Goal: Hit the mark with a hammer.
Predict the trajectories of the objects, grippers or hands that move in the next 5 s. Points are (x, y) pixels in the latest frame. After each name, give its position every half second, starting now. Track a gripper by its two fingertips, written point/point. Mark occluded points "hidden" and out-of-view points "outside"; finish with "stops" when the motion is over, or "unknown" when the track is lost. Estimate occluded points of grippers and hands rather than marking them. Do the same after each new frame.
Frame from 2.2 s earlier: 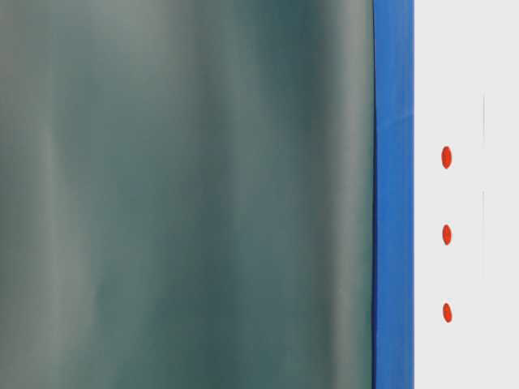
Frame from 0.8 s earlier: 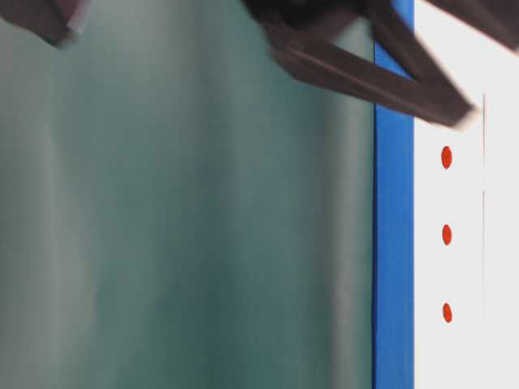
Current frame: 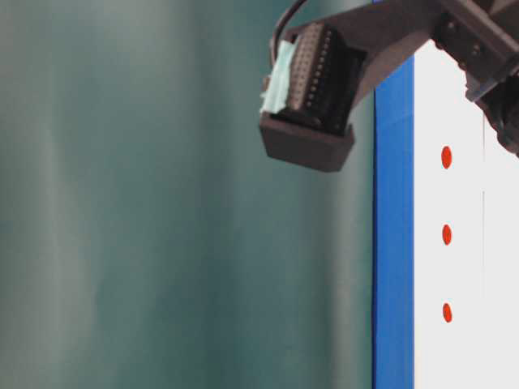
wooden mallet: hidden hidden (517, 292) (397, 295) (316, 276) (269, 280) (228, 289) (202, 296) stops
right gripper: outside outside (517, 212)/(517, 215) (412, 200)/(400, 206) (331, 222)/(320, 228) (287, 239)/(261, 240) (250, 251)/(209, 251) (223, 261)/(182, 267) stops

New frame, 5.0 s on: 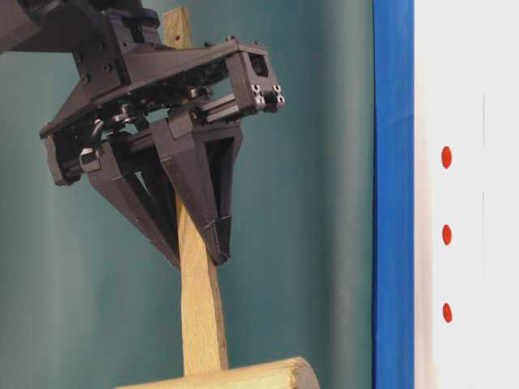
wooden mallet: (202, 296) (203, 294) (208, 294) (231, 295) (263, 296) (262, 295) (253, 294) (247, 292) (252, 288) (256, 285) (256, 265)
right gripper: (223, 261)/(182, 267) (224, 260)/(183, 266) (229, 259)/(188, 265) (264, 237)/(203, 256) (249, 213)/(198, 232) (256, 216)/(218, 230) (273, 224)/(247, 234) (286, 231)/(271, 236) (290, 228)/(276, 234) (293, 226)/(281, 231) (293, 210)/(282, 215)
left gripper: outside (147, 370)/(181, 354) (154, 369)/(187, 354) (165, 369)/(198, 356) (207, 378)/(219, 359) (211, 380)/(216, 359) (204, 381)/(207, 357) (197, 382)/(198, 357) (192, 385)/(193, 363) (186, 387)/(187, 370) outside

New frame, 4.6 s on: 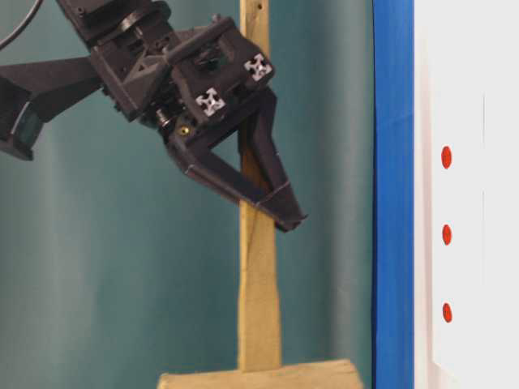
wooden mallet: (259, 283) (256, 261) (252, 240) (257, 228) (332, 223) (300, 196) (289, 170) (363, 152) (353, 121) (319, 85) (352, 70)
right gripper: (297, 224)/(285, 229) (292, 207)/(281, 211) (287, 190)/(277, 194) (290, 181)/(281, 185) (369, 171)/(358, 175) (340, 143)/(329, 148) (329, 117)/(318, 122) (404, 97)/(393, 102) (391, 64)/(380, 69) (353, 28)/(342, 33) (397, 9)/(386, 15)

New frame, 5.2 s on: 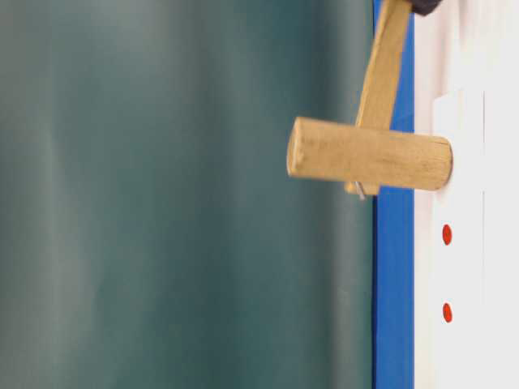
wooden mallet: (381, 69) (279, 81) (273, 163) (269, 253) (267, 262) (269, 263) (269, 264) (277, 266) (293, 270) (309, 273) (304, 279)
right gripper: (433, 7)/(422, 13) (316, 24)/(307, 31) (311, 98)/(301, 105) (309, 196)/(299, 201) (307, 205)/(297, 211) (309, 204)/(299, 211) (309, 205)/(298, 211) (314, 204)/(300, 210) (319, 202)/(301, 206) (324, 200)/(302, 201) (326, 199)/(300, 202)
left gripper: outside outside outside outside outside (255, 376)/(244, 361) (256, 346)/(244, 331) (261, 344)/(250, 332) (268, 347)/(258, 335) (276, 349)/(266, 337) (261, 352)/(267, 351)

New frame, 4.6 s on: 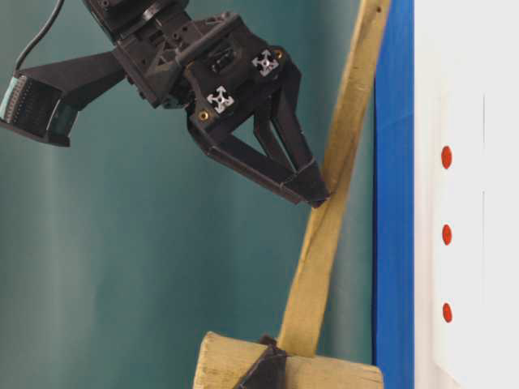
wooden mallet: (313, 274) (301, 280) (290, 286) (290, 289) (291, 290) (290, 290) (301, 289) (331, 282) (358, 276) (363, 286) (386, 302)
right gripper: (325, 199)/(302, 200) (326, 199)/(299, 203) (326, 199)/(296, 206) (328, 199)/(297, 204) (330, 199)/(299, 203) (330, 199)/(299, 203) (330, 201)/(301, 205) (336, 196)/(309, 201) (345, 188)/(320, 193) (351, 191)/(327, 195) (375, 193)/(349, 196)
left gripper: (277, 350)/(268, 338) (256, 353)/(266, 355) (235, 356)/(264, 373) (237, 360)/(277, 382) (237, 363)/(287, 387) (236, 362)/(295, 387) (215, 357)/(307, 387) outside outside outside outside

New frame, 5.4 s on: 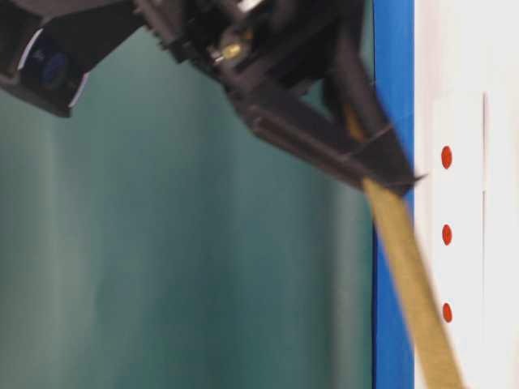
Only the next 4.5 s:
right gripper: (408, 189)/(381, 192) outside outside outside outside outside (401, 122)/(363, 157) (322, 88)/(297, 114) outside outside

